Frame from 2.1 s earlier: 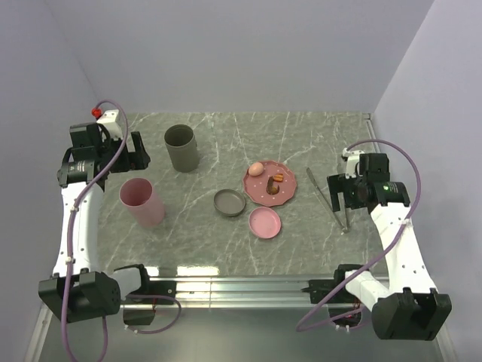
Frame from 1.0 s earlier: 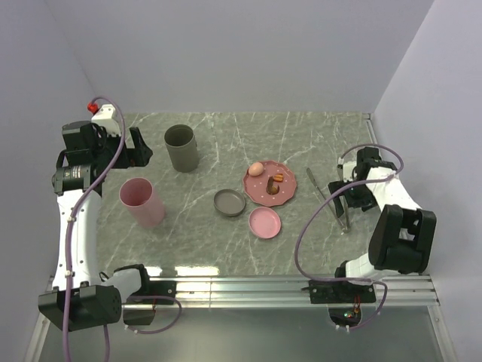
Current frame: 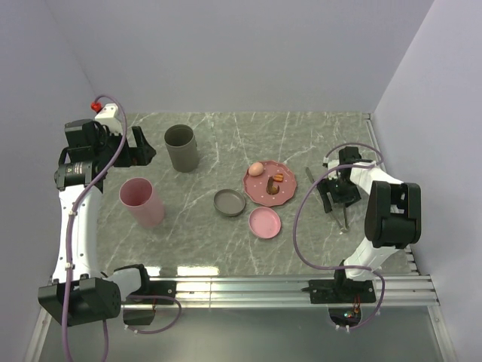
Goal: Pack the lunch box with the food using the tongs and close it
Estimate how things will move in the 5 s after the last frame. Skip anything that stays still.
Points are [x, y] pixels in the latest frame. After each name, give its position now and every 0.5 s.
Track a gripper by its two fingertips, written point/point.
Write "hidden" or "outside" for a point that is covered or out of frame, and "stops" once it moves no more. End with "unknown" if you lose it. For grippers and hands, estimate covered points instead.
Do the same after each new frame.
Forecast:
metal tongs: [331, 197] [330, 196] [332, 190] [332, 177] [317, 167] [289, 168] [279, 170] [276, 171] [274, 171] [274, 173] [279, 170]
robot's left gripper: [129, 151]/[155, 151] [131, 152]/[156, 152] [133, 153]/[157, 152] [137, 151]/[160, 152] [142, 148]/[164, 152] [144, 148]/[166, 152] stops
robot's right gripper: [326, 211]/[345, 206] [326, 206]/[341, 202] [329, 201]/[342, 198] [331, 187]/[345, 184] [318, 174]/[330, 170] [290, 177]/[301, 170] [281, 179]/[292, 173] [277, 181]/[288, 175] [275, 181]/[285, 175] [275, 182]/[283, 178] [280, 180]/[287, 176]

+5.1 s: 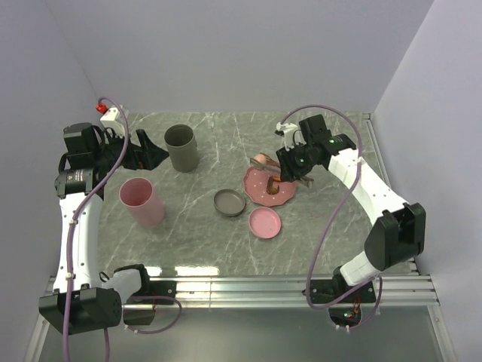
metal tongs: [280, 170] [236, 167] [187, 175] [170, 187] [182, 182] [229, 158] [288, 165] [306, 186] [297, 192] [290, 189] [285, 184]
egg: [260, 160] [208, 160] [154, 171] [142, 183] hidden [141, 205] [145, 201] hidden hidden hidden hidden
robot's left gripper: [146, 150]/[168, 153] [137, 136]/[158, 135] [123, 129]/[139, 122] [119, 129]/[135, 121] [119, 130]/[135, 122] [117, 130]/[135, 124] [117, 131]/[135, 125] [120, 136]/[137, 130] [121, 139]/[138, 133] stops
robot's right gripper: [281, 180]/[288, 175] [244, 177]/[249, 169] [185, 184]/[189, 175] [176, 198]/[179, 189] [173, 201]/[178, 187] [235, 164]/[244, 153] [303, 178]/[314, 171] [308, 199]/[316, 193] [296, 203]/[304, 198] [289, 197]/[297, 194] [285, 191]/[293, 187]

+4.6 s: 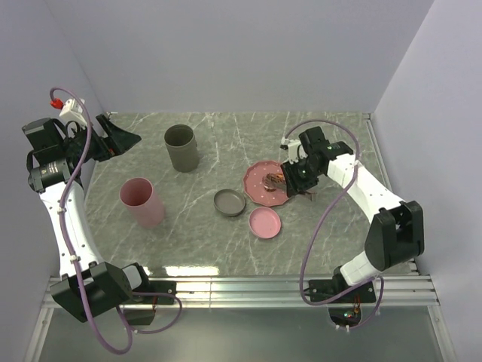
metal tongs: [288, 187] [284, 183] [283, 184] [279, 180] [255, 145] [224, 134] [203, 133] [199, 134] [205, 134] [252, 144] [294, 168]
brown curved food piece: [270, 183] [268, 183] [267, 183] [261, 178] [228, 138] [197, 127] [177, 127] [172, 130] hidden hidden hidden
robot's left gripper: [121, 142]/[139, 137] [120, 142]/[139, 137] [120, 142]/[139, 137] [120, 142]/[139, 137] [120, 140]/[138, 134] [123, 138]/[140, 134] [124, 139]/[140, 135] [124, 139]/[140, 135] [124, 141]/[141, 136] [122, 143]/[141, 141] [124, 147]/[144, 148]
robot's right gripper: [288, 196]/[296, 192] [284, 191]/[292, 187] [283, 192]/[288, 190] [283, 190]/[287, 188] [261, 154]/[264, 151] [221, 141]/[225, 138] [201, 140]/[204, 138] [200, 144]/[204, 140] [199, 141]/[206, 135] [255, 147]/[263, 140] [298, 182]/[306, 174]

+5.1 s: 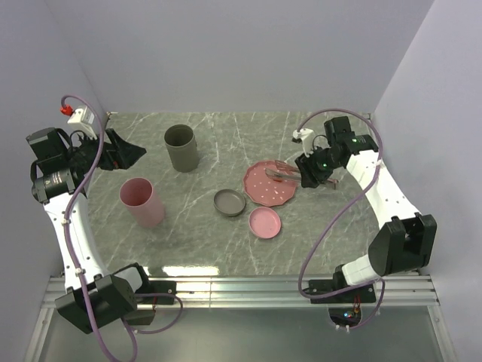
metal tongs: [300, 175] [305, 179] [303, 177] [301, 178] [300, 178] [300, 174] [262, 145] [225, 134] [209, 135] [209, 136] [224, 146]
small orange food piece: [278, 177] [278, 177] [278, 176] [277, 175] [276, 174] [273, 169] [230, 137] [194, 125] [181, 129] [181, 142] hidden
robot's right gripper: [302, 185]/[310, 178] [309, 189]/[315, 182] [307, 188]/[313, 181] [304, 188]/[311, 180] [303, 187]/[308, 182] [303, 184]/[308, 179] [270, 155]/[274, 148] [224, 141]/[229, 135] [212, 146]/[216, 140] [209, 148]/[216, 139] [229, 156]/[236, 146]

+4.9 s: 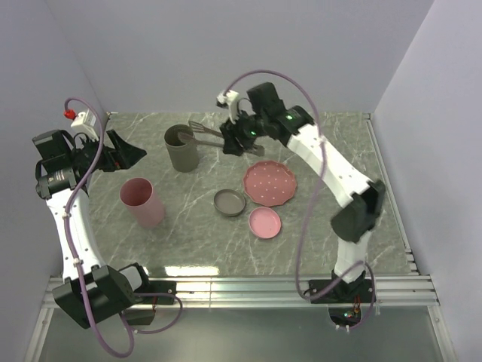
metal tongs: [219, 140] [262, 192] [291, 228] [293, 234] [288, 231] [276, 212] [279, 217] [283, 224] [277, 223] [271, 220] [267, 220]
pink round lid: [265, 222] [265, 222] [265, 222] [265, 222] [260, 221] [246, 218] [236, 228] [230, 233] stops
robot's left gripper: [126, 153]/[145, 151] [127, 156]/[147, 157] [128, 158]/[148, 160] [127, 158]/[148, 160] [127, 157]/[148, 160] [129, 153]/[148, 155] [130, 152]/[148, 155] [129, 152]/[148, 155] [130, 153]/[149, 157] stops
robot's right gripper: [223, 152]/[229, 142] [273, 211]/[277, 200] [297, 241]/[300, 231] [298, 242]/[300, 234] [295, 241]/[296, 238] [279, 217]/[280, 214] [282, 219]/[283, 216] [290, 234]/[291, 228] [280, 232]/[284, 223] [273, 227]/[277, 219] [271, 226]/[272, 222]

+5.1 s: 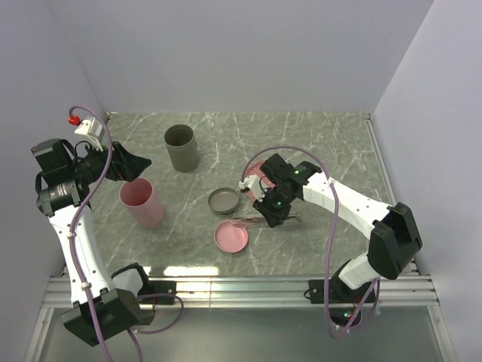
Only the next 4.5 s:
metal tongs: [266, 220] [266, 193] [268, 198] [265, 217] [257, 225] [251, 217] [248, 214] [247, 213] [242, 211] [240, 187]
pink round lid: [231, 236] [225, 207] [224, 216] [223, 215] [220, 212] [217, 207] [217, 207] [219, 208] [214, 207] [207, 178]
grey round lid: [224, 201] [223, 191] [225, 186] [225, 186] [225, 186] [223, 183] [223, 183] [225, 183] stops
robot's left gripper: [130, 155]/[150, 160] [134, 151]/[152, 158] [135, 148]/[153, 156] [137, 148]/[154, 157] [137, 150]/[155, 160] [137, 152]/[155, 162] [137, 153]/[155, 163] [137, 153]/[155, 163] [137, 153]/[155, 163] [143, 154]/[158, 164]
robot's right gripper: [271, 226]/[272, 222] [267, 204]/[269, 201] [273, 205]/[275, 203] [276, 220]/[278, 216] [263, 232]/[265, 222] [255, 224]/[256, 214] [254, 222]/[255, 211] [252, 218]/[253, 213] [247, 217]/[247, 212] [244, 198]/[245, 194]

